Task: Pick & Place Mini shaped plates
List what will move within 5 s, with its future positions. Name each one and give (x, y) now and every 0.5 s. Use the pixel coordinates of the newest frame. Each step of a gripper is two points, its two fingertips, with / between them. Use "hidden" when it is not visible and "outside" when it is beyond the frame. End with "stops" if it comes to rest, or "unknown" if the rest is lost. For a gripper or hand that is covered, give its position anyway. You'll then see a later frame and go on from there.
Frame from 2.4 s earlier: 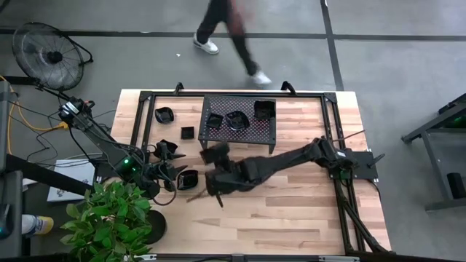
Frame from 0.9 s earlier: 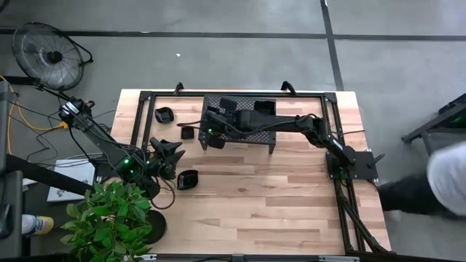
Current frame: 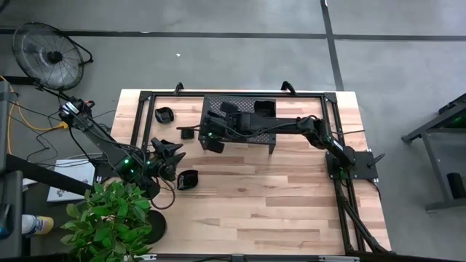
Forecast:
robot's left gripper: (183, 144)/(185, 152) (183, 145)/(186, 153) (184, 147)/(186, 154) (184, 147)/(186, 155) (184, 147)/(186, 155) (184, 148)/(187, 157) (191, 154)/(192, 163) (182, 162)/(182, 171) (182, 165)/(185, 172) (184, 167)/(187, 174) (186, 169)/(187, 173)
robot's right gripper: (215, 124)/(215, 124) (216, 125)/(216, 125) (218, 124)/(218, 124) (217, 125)/(218, 122) (218, 123)/(220, 120) (246, 130)/(247, 126) (258, 145)/(259, 141) (252, 174)/(253, 170) (252, 192)/(252, 187) (254, 198)/(254, 193) (254, 198)/(254, 194)

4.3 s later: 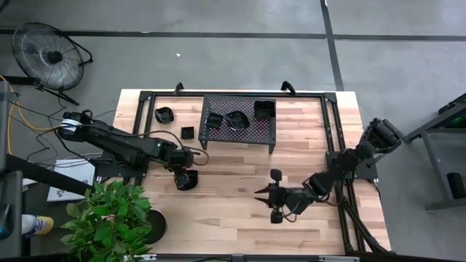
black leaf-shaped plate: (188, 180) (188, 180) (188, 180) (196, 176) (204, 171) (212, 164) (221, 155) stops
robot's left gripper: (185, 166)/(188, 173) (186, 169)/(188, 173) (186, 172)/(186, 174) (187, 173)/(187, 173) (200, 168)/(200, 168) (209, 153)/(209, 153) (214, 150)/(214, 150) stops
robot's right gripper: (254, 198)/(254, 193) (254, 198)/(254, 193) (255, 200)/(255, 195) (255, 199)/(255, 195) (254, 195)/(255, 191) (247, 194)/(248, 190) (235, 175)/(238, 172) (230, 165)/(234, 161) (226, 159)/(232, 153) (230, 156)/(234, 152) (230, 154)/(230, 154)

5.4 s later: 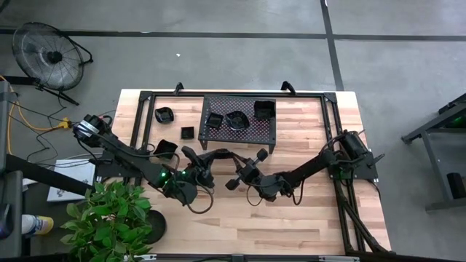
black leaf-shaped plate: (222, 154) (222, 154) (225, 147) (236, 132) (243, 124) (239, 121) (238, 118) (238, 118) (239, 119) stops
robot's left gripper: (216, 151)/(216, 151) (215, 149)/(219, 156) (205, 139)/(211, 149) (188, 143)/(197, 154) (187, 142)/(196, 154) (189, 144)/(197, 157) (192, 149)/(198, 162) stops
robot's right gripper: (230, 154)/(230, 154) (229, 155)/(229, 155) (233, 145)/(233, 145) (243, 127)/(243, 127) (248, 113)/(248, 113) (239, 112)/(239, 112) (243, 108)/(243, 108) (236, 103)/(236, 103) (236, 108)/(236, 108) stops

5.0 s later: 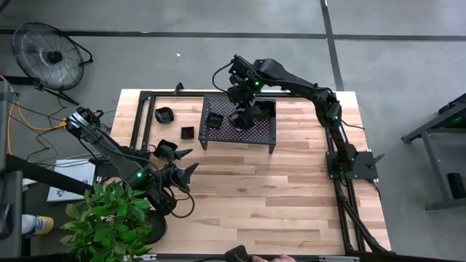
robot's left gripper: (192, 150)/(198, 163) (192, 150)/(198, 163) (191, 131)/(195, 145) (181, 134)/(185, 146) (174, 141)/(181, 151) (169, 147)/(178, 156) (171, 148)/(179, 158) (169, 151)/(177, 160) (172, 153)/(176, 158) stops
robot's right gripper: (237, 109)/(235, 105) (236, 98)/(235, 93) (251, 97)/(251, 92) (265, 121)/(265, 117) (272, 148)/(272, 144) (272, 177)/(272, 172) (276, 187)/(275, 182) stops

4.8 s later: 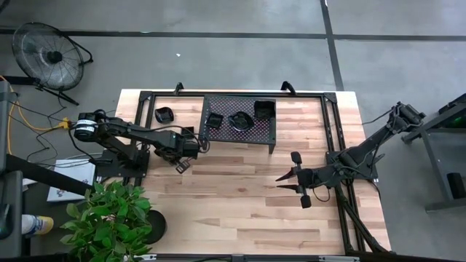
large black square plate: (166, 149) (169, 147) (184, 147) (199, 146) (213, 146) (224, 148) (231, 152) stops
robot's left gripper: (173, 156)/(174, 157) (173, 156)/(173, 156) (170, 149)/(170, 149) (182, 144)/(182, 144) (208, 155)/(208, 155) (217, 147)/(217, 147) (222, 149)/(222, 149) stops
robot's right gripper: (276, 187)/(275, 182) (276, 187)/(275, 182) (276, 187)/(275, 182) (276, 186)/(275, 182) (272, 177)/(272, 172) (262, 164)/(263, 159) (251, 162)/(253, 158) (242, 160)/(246, 153) (238, 152)/(243, 145) (239, 151)/(243, 146) (243, 150)/(243, 150)

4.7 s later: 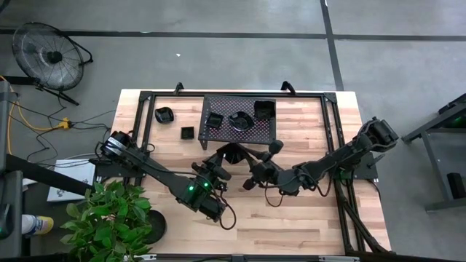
large black square plate: (232, 153) (232, 153) (232, 153) (232, 153) (233, 154) (234, 155) (235, 155) (237, 148) (249, 127) (260, 99) (264, 92)
robot's left gripper: (223, 150)/(223, 150) (223, 151)/(223, 151) (223, 151)/(223, 151) (223, 151)/(223, 151) (223, 151)/(223, 151) (224, 152)/(223, 152) (226, 153)/(219, 152) (222, 158)/(216, 156) (196, 136)/(196, 143) (177, 125)/(184, 133) (176, 129)/(183, 137)
robot's right gripper: (242, 150)/(243, 148) (242, 151)/(242, 151) (241, 152)/(242, 151) (238, 152)/(241, 147) (240, 150)/(240, 150) (239, 151)/(239, 151) (240, 148)/(240, 148) (243, 140)/(243, 140) (255, 120)/(255, 120) (266, 92)/(266, 92) (274, 92)/(274, 92)

